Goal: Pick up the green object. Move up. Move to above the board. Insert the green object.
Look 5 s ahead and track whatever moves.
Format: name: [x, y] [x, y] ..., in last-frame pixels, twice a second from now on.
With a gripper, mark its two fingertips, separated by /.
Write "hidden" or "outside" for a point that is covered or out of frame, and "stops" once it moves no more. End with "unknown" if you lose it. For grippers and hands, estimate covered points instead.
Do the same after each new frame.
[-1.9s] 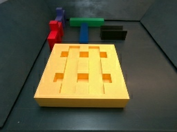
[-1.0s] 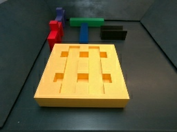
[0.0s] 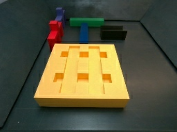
robot gripper: outside [99, 5]/[87, 1] [96, 12]/[88, 6] [93, 13]/[87, 7] [91, 14]/[87, 8] [88, 17]/[86, 11] [87, 21]/[85, 15] [85, 23]/[85, 19] stops

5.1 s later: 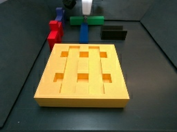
green rectangular block: [87, 21] [87, 15] hidden hidden hidden hidden hidden hidden hidden [80, 9] [76, 27]
robot gripper: [85, 22]/[85, 19] [85, 17]/[85, 13] outside outside outside outside outside outside outside outside [86, 30]/[69, 29]

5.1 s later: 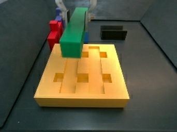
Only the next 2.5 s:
green rectangular block: [76, 30] [71, 48] [70, 61] [69, 64] [70, 65] [71, 66]
robot gripper: [86, 30]/[69, 29] [80, 50]/[64, 49] [78, 61]/[63, 60] [77, 64]/[62, 63] [78, 66]/[63, 65] [79, 67]/[64, 66]

